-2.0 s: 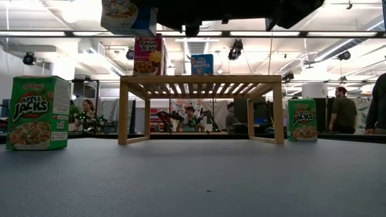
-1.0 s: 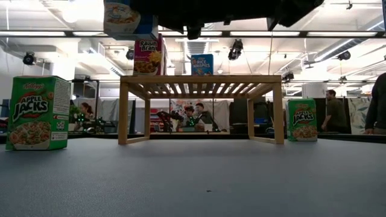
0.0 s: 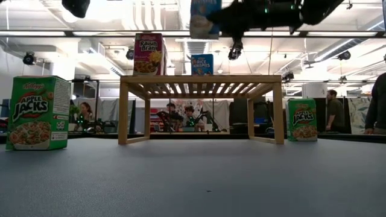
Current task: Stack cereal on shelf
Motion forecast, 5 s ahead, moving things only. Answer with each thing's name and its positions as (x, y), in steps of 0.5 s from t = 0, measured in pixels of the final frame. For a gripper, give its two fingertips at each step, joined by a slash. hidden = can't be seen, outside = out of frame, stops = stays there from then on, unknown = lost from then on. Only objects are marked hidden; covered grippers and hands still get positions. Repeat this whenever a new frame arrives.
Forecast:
blue Rice Krispies box: (206, 16) (204, 32) (203, 49) (201, 61) stops
robot's left gripper: outside outside outside outside outside outside outside outside outside outside (126, 2)/outside
robot's right gripper: (211, 21)/(211, 26) (212, 51)/(213, 54) (211, 64)/(211, 67) (207, 70)/(207, 73) (207, 71)/(207, 75) (211, 67)/(210, 72) (234, 57)/(232, 64) (246, 27)/(242, 38) outside/(276, 10) outside outside

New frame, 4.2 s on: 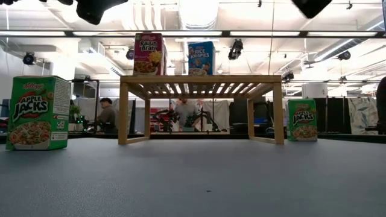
blue Rice Krispies box: hidden hidden hidden hidden hidden (385, 21) (383, 37) (382, 42) (384, 39) (383, 30) (359, 19)
robot's left gripper: outside outside (124, 10)/outside (123, 19)/outside (124, 23)/(110, 3) (124, 23)/(110, 3) (124, 23)/(111, 3) (125, 24)/(111, 5) (125, 24)/(112, 4) (125, 24)/(112, 4) (126, 19)/outside

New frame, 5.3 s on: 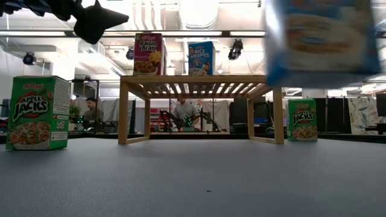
blue Rice Krispies box: (323, 29) (259, 23) (207, 22) (205, 41) (201, 51) stops
robot's left gripper: (127, 17)/outside (128, 13)/outside (127, 17)/outside (126, 22)/(113, 0) (126, 22)/(112, 0) (125, 24)/(112, 2) (125, 24)/(112, 2) (125, 24)/(112, 3) (120, 32)/(104, 13) (81, 44)/(66, 34) (62, 59)/(44, 51)
robot's right gripper: outside outside (218, 2)/(217, 8) (215, 24)/(215, 28) (209, 36)/(209, 40) (208, 36)/(208, 39) (209, 36)/(209, 40) (211, 31)/(211, 36) outside/(231, 5) outside outside

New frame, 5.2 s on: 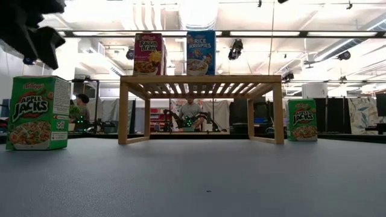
green Apple Jacks box: (39, 113) (39, 113) (42, 113) (39, 113) (39, 113) (38, 113) (38, 113) (62, 75) (92, 43) (121, 32) (150, 22)
robot's left gripper: (56, 69)/(36, 61) (51, 78)/(31, 70) (54, 86)/(36, 81) (64, 64)/(45, 53) (62, 82)/(40, 80) (54, 93)/(31, 89) (49, 96)/(32, 93) (61, 73)/(49, 67) (100, 20)/(91, 7) (129, 11)/outside (149, 5)/outside
robot's right gripper: outside outside outside outside outside/(251, 3) outside/(252, 4) outside/(252, 4) outside/(252, 4) (229, 2)/(225, 16) (202, 2)/(203, 24) (175, 8)/(186, 31)

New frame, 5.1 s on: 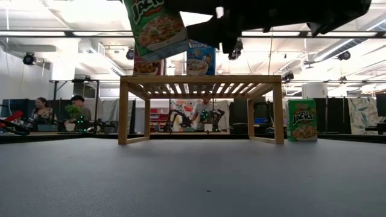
green Apple Jacks box: (156, 20) (155, 20) (169, 11) (183, 2) (236, 4) (249, 20) (246, 47) (239, 65) (239, 69) stops
robot's left gripper: (150, 5)/outside (150, 5)/outside (150, 6)/outside outside outside outside outside outside outside outside (125, 0)/outside
robot's right gripper: (172, 12)/(183, 34) (166, 29)/(175, 42) (165, 28)/(170, 37) outside/(187, 11) outside (250, 26)/(251, 31) (247, 50)/(248, 54) (244, 73)/(243, 76) (242, 77)/(242, 81) (242, 77)/(241, 83) (241, 74)/(240, 79)

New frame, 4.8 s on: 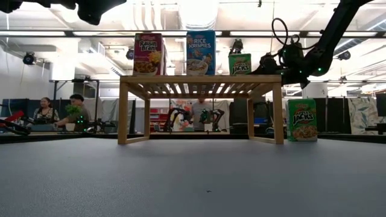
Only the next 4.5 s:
robot's left gripper: outside (125, 0)/outside (125, 3)/outside stops
robot's right gripper: (242, 77)/(241, 81) (240, 71)/(239, 76) (241, 70)/(239, 76) (248, 67)/(248, 73) (251, 62)/(252, 67) (259, 54)/(261, 58) (275, 55)/(275, 60) (291, 79)/(297, 82) (285, 90)/(296, 93) (281, 86)/(294, 90)

